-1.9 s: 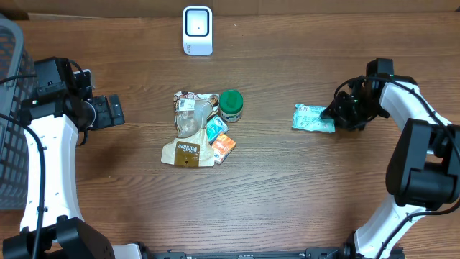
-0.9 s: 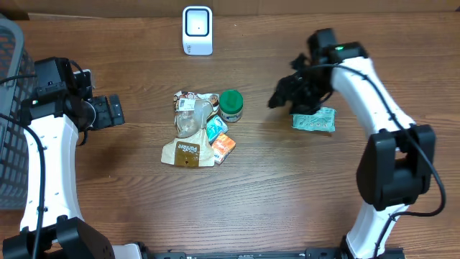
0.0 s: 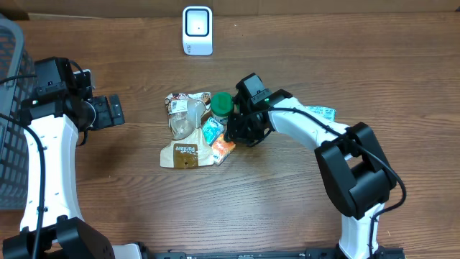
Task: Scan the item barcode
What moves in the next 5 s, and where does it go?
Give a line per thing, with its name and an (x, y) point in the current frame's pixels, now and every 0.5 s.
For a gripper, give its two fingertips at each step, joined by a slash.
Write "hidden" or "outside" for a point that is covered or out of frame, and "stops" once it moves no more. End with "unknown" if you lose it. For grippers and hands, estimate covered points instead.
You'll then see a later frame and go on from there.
small orange tissue pack: (222, 148) (221, 153) (242, 147) (250, 145) (250, 145) (250, 145) (248, 145) (244, 139) (248, 116) (252, 90) (253, 82)
right gripper: (226, 138)/(234, 142) (228, 144)/(232, 146) (252, 141)/(255, 144) (260, 139)/(263, 143) (258, 139)/(261, 142) (255, 139)/(258, 141) (257, 141)/(260, 143) (253, 139)/(256, 141) (259, 119)/(261, 121) (264, 96)/(266, 99) (264, 89)/(266, 93)

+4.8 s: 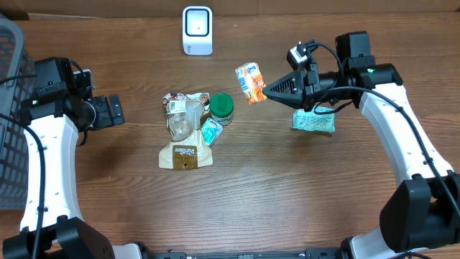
teal wipes packet: (314, 118) (314, 118) (314, 118) hidden hidden (314, 118) (314, 118) (314, 118) (314, 119) (322, 119) (331, 119)
small orange tissue pack: (251, 83) (255, 80) (245, 38) hidden hidden (204, 15) (229, 12) (279, 73) (297, 107) (321, 111) (334, 110)
right gripper: (262, 90)/(264, 94) (266, 88)/(268, 91) (255, 45)/(257, 48) (224, 13)/(227, 14) (202, 9)/(206, 9) (204, 16)/(208, 17) (234, 16)/(237, 18) (283, 72)/(286, 76) (299, 107)/(302, 111) (318, 113)/(321, 116) (329, 112)/(332, 116)

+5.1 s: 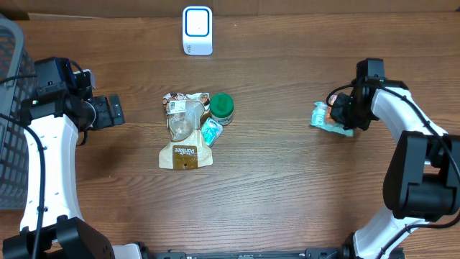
teal wipes packet: (333, 119) (337, 124) (337, 124) (336, 124) (341, 126) (354, 127) (363, 127) stops
small orange tissue pack: (336, 110) (321, 110) (312, 112) (308, 112) (313, 114) (325, 117) (333, 119) stops
green-lidded jar: (221, 109) (221, 109) (221, 109) (221, 109) (221, 109) (221, 109) (221, 109) (221, 109) hidden (224, 101) (225, 99)
right gripper: (331, 112)/(333, 116) (333, 99)/(349, 110) (311, 99)/(327, 108) (297, 106)/(313, 116) (299, 113)/(313, 123) (307, 110)/(322, 120) (282, 100)/(299, 107) (225, 111)/(238, 117) (192, 125)/(205, 129) (179, 126)/(191, 132) (180, 127)/(183, 130)

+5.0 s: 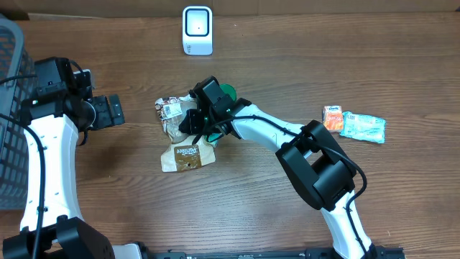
beige and brown snack pouch: (184, 133) (199, 112) (252, 82) (263, 87) (260, 44) (242, 10) (229, 11) (222, 17) (219, 20) (245, 25) (296, 70)
right gripper: (180, 127)/(183, 130) (194, 104)/(197, 107) (247, 74)/(249, 77) (258, 79)/(260, 82) (255, 39)/(258, 42) (236, 7)/(239, 9) (223, 8)/(227, 9) (217, 14)/(221, 15) (215, 17)/(218, 18) (231, 15)/(235, 17) (285, 58)/(288, 61)

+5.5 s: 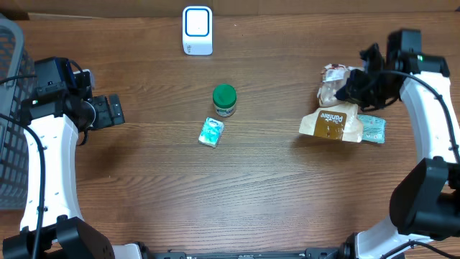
beige and brown snack pouch: (338, 104) (342, 118) (341, 124) stops
small teal tissue pack: (211, 132) (211, 132) (211, 132) (211, 132) (211, 132) (211, 132) (211, 132) (211, 133) (209, 136) (224, 133) (242, 110)
right gripper: (335, 94)/(338, 97) (336, 103)/(348, 106) (311, 89)/(329, 92) (302, 89)/(320, 93) (267, 97)/(285, 102) (224, 121)/(242, 128) (213, 129)/(227, 138) (206, 136)/(216, 143) (207, 138)/(211, 142) (225, 135)/(228, 138) (245, 114)/(247, 118)

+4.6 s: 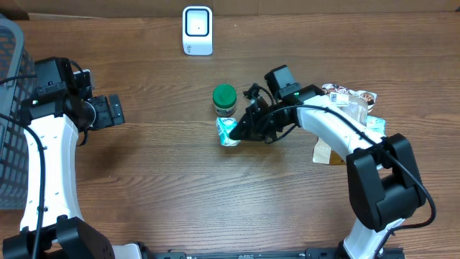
small teal tissue pack: (228, 132) (245, 104) (258, 97) (248, 109) (244, 26) (212, 5) (202, 14) (202, 20) (211, 28) (254, 61) (296, 95)
right gripper: (229, 135)/(232, 137) (249, 109)/(251, 113) (264, 103)/(265, 107) (249, 114)/(251, 117) (244, 31)/(247, 35) (213, 10)/(217, 11) (205, 17)/(209, 18) (205, 22)/(209, 23) (213, 30)/(217, 30) (253, 62)/(257, 64) (292, 94)/(296, 98)

